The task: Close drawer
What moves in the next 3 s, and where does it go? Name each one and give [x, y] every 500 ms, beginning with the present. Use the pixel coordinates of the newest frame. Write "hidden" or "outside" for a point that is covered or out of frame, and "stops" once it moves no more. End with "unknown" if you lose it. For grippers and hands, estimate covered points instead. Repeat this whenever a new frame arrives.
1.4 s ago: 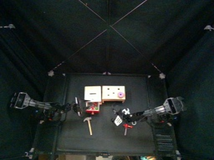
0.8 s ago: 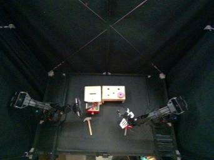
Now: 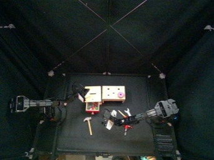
red wooden drawer: [93, 107] [93, 107] [93, 107] [93, 106] [93, 103] [93, 100] [93, 100]
robot's left gripper: [88, 89] [91, 83] [93, 85] [93, 86] [93, 86] [93, 86] [92, 84]
robot's right gripper: [103, 118] [100, 113] [96, 113] [94, 113] [93, 107] [93, 104] [92, 104]

